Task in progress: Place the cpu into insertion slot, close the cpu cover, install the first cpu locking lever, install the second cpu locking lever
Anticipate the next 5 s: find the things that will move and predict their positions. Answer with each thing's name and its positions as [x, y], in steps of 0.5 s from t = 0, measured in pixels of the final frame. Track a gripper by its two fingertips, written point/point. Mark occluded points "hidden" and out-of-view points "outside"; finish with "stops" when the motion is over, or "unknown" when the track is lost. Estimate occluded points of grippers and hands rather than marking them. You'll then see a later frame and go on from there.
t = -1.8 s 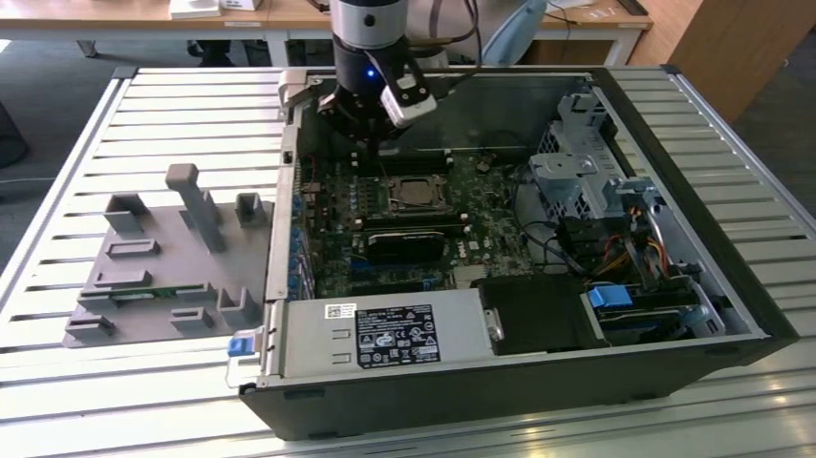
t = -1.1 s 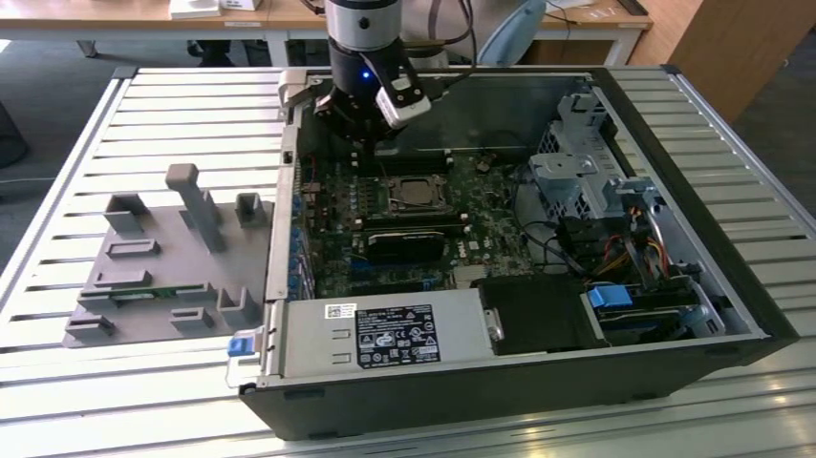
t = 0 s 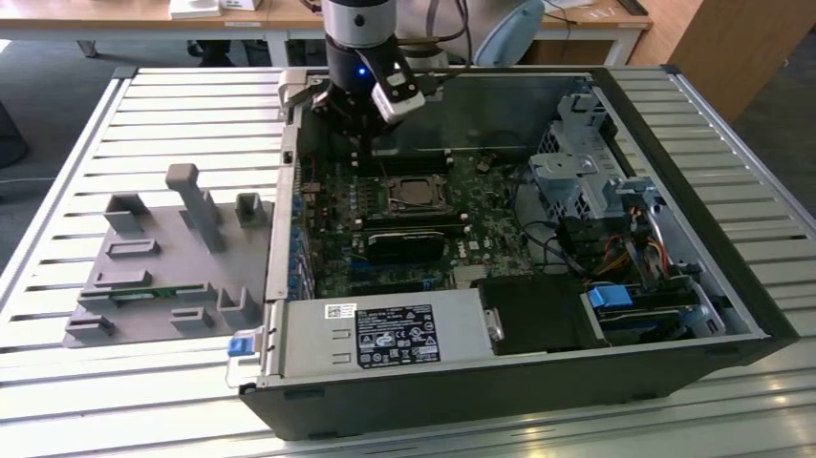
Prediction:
metal cpu locking lever: [384, 165] [384, 165] [384, 165] [387, 164] [391, 163] [402, 165] stops
gripper: [364, 167]/[363, 167] [363, 165]/[363, 165] [368, 165]/[368, 165] [376, 165]/[376, 165] [386, 165]/[386, 165] [390, 166]/[390, 166] [390, 166]/[390, 166] [391, 167]/[391, 167] [395, 168]/[395, 168] stops

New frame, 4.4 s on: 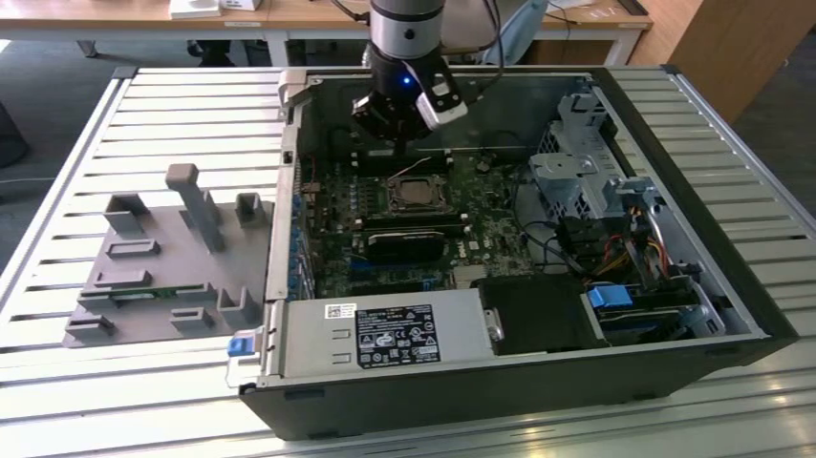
gripper: [398, 169]/[397, 169] [399, 170]/[399, 170] [401, 171]/[400, 171] [403, 171]/[402, 171] [405, 172]/[405, 172] [408, 173]/[407, 173] [409, 173]/[409, 173] stops

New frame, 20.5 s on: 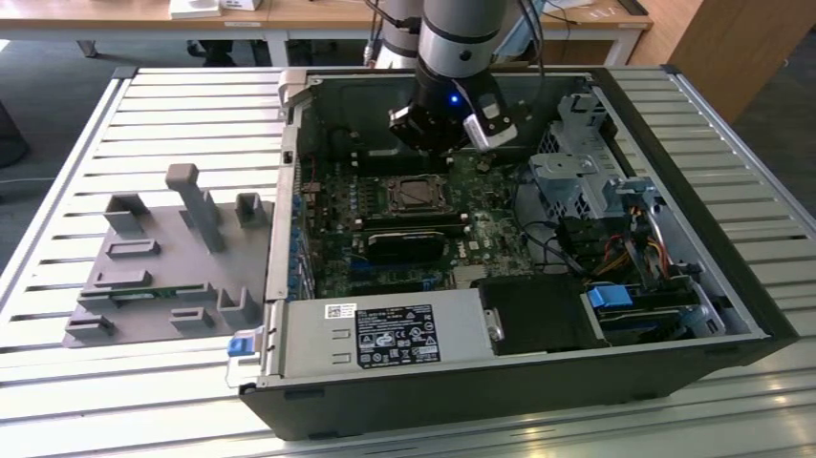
gripper: [431, 178]/[430, 178] [431, 181]/[431, 181] [431, 186]/[431, 186] [432, 190]/[431, 190] [433, 196]/[432, 196] [433, 201]/[433, 201] [432, 203]/[431, 203] [426, 205]/[426, 205] [424, 208]/[424, 208] [421, 210]/[420, 210] [412, 212]/[412, 212]

